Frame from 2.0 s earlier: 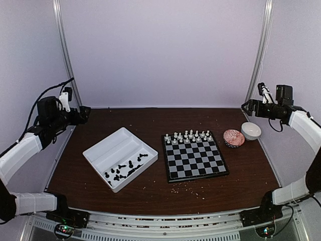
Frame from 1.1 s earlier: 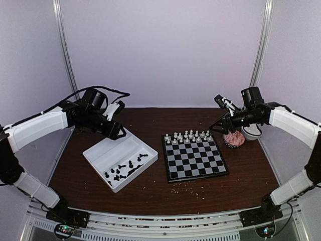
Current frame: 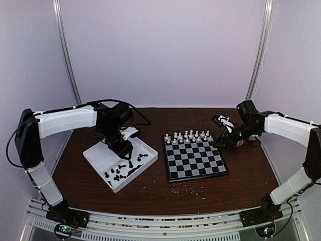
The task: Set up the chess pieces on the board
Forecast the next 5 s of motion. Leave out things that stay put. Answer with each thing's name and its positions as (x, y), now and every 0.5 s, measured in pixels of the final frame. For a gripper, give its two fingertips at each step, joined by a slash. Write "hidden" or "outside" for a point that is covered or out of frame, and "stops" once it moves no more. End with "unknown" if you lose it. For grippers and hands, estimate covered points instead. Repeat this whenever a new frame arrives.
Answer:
tall black chess piece: (130, 164) (130, 164) (130, 164) (130, 164) (130, 163) (148, 160) (170, 158) (185, 162) (194, 170) stops
left gripper: (127, 160)/(131, 158) (129, 163)/(133, 161) (129, 163)/(133, 162) (129, 162)/(132, 161) (129, 162)/(132, 161) (147, 160)/(150, 158) (169, 157)/(171, 156) (184, 161)/(186, 160) (192, 170)/(195, 168) stops
right gripper: (213, 147)/(214, 145) (215, 146)/(216, 144) (215, 146)/(216, 144) (215, 147)/(216, 145) (215, 148)/(216, 146) (220, 149)/(220, 147) (225, 151)/(224, 149) (227, 157)/(225, 155) (228, 160)/(227, 158) stops

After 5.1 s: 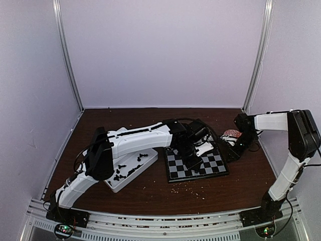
tall black chess piece: (197, 170) (203, 169) (203, 169) (203, 170) (203, 170) (203, 170) (202, 170) (202, 170) (201, 170) (195, 172) (195, 173)
left gripper: (195, 170)/(198, 168) (202, 169)/(204, 167) (202, 169)/(204, 167) (202, 170)/(205, 168) (202, 170)/(205, 168) (202, 169)/(205, 168) (200, 170)/(203, 168) (200, 170)/(203, 168) (199, 171)/(204, 168) (187, 171)/(194, 166) (172, 170)/(180, 165)
right gripper: (228, 162)/(226, 160) (228, 163)/(226, 161) (228, 163)/(226, 161) (228, 163)/(226, 161) (228, 164)/(226, 162) (228, 164)/(226, 162) (228, 164)/(226, 162) (227, 165)/(226, 163) (227, 165)/(226, 163) (223, 164)/(222, 162) (217, 162)/(215, 159)

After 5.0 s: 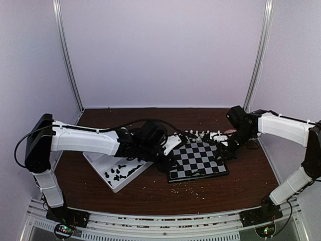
tall black chess piece: (195, 173) (195, 173) (195, 173) (196, 172) (196, 161) (196, 152) (197, 152) (200, 150) (207, 146) (204, 157) (204, 167)
left gripper: (171, 170)/(179, 165) (167, 165)/(175, 160) (167, 163)/(173, 157) (167, 162)/(174, 156) (179, 158)/(184, 153) (191, 156)/(195, 150) (195, 154)/(197, 150) (200, 151)/(201, 149) (207, 147)/(208, 144) (204, 158)/(205, 156) (202, 168)/(205, 166)
right gripper: (217, 162)/(215, 159) (206, 174)/(204, 170) (199, 175)/(197, 171) (199, 174)/(198, 171) (199, 163)/(198, 161) (200, 154)/(198, 151) (201, 154)/(199, 151) (209, 153)/(206, 147) (227, 147)/(224, 141) (234, 144)/(231, 140) (234, 143)/(231, 140)

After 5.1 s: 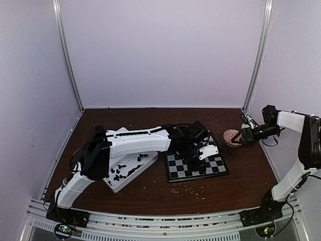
chessboard: (195, 156) (195, 156) (195, 156) (195, 156) (195, 156) (195, 156) (195, 156) (194, 157) (195, 160) (196, 165) (195, 167)
tall black chess piece: (204, 168) (204, 169) (204, 169) (204, 169) (204, 169) (204, 169) (204, 169) (203, 171) (201, 175) (201, 181) (202, 184)
left gripper: (202, 169)/(205, 167) (202, 170)/(205, 167) (201, 170)/(206, 167) (196, 173)/(202, 169) (181, 170)/(188, 165) (169, 163)/(175, 159) (169, 169)/(175, 166) (167, 169)/(172, 167) (165, 172)/(170, 170) (164, 180)/(169, 177) (159, 178)/(164, 174)
right gripper: (234, 143)/(231, 140) (233, 144)/(231, 141) (233, 145)/(231, 142) (234, 145)/(231, 142) (232, 151)/(230, 148) (227, 161)/(224, 158) (224, 164)/(222, 161) (222, 168)/(220, 165) (223, 177)/(222, 173) (226, 185)/(224, 182) (226, 182)/(224, 179)

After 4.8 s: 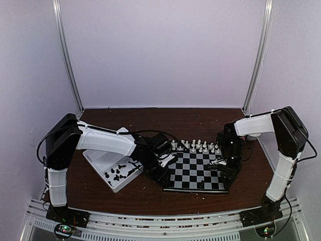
tall black chess piece: hidden hidden (143, 156) (143, 156) (143, 156) (144, 156) (145, 155) (155, 146) (168, 143) (177, 145) (178, 144)
left gripper: (164, 186)/(169, 182) (149, 161)/(154, 158) (137, 144)/(142, 141) (138, 155)/(144, 154) (139, 158)/(144, 157) (138, 159)/(142, 158) (141, 157)/(144, 156) (152, 149)/(153, 147) (165, 147)/(166, 144) (174, 148)/(175, 145) (176, 148)/(176, 144)
right gripper: (227, 189)/(226, 186) (222, 167)/(221, 165) (217, 151)/(216, 149) (214, 157)/(212, 155) (213, 158)/(211, 156) (212, 159)/(211, 157) (210, 157)/(209, 155) (198, 140)/(196, 138) (187, 137)/(185, 134) (181, 142)/(179, 140) (179, 144)/(178, 142)

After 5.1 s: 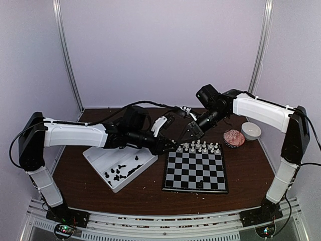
tall black chess piece: (178, 144) (190, 148) (195, 171) (194, 180) (194, 184) stops
left gripper: (176, 149)/(177, 144) (164, 149)/(166, 145) (151, 146)/(153, 142) (151, 145)/(153, 142) (150, 146)/(152, 143) (150, 147)/(152, 144) (142, 152)/(146, 149) (129, 161)/(135, 158) (122, 169)/(128, 166) (119, 172)/(124, 169) (118, 173)/(124, 170)
right gripper: (179, 144)/(178, 142) (190, 149)/(189, 147) (196, 171)/(195, 169) (195, 180)/(193, 178) (195, 183)/(193, 181) (195, 183)/(192, 181) (200, 172)/(195, 169) (207, 154)/(203, 152) (208, 158)/(204, 155) stops

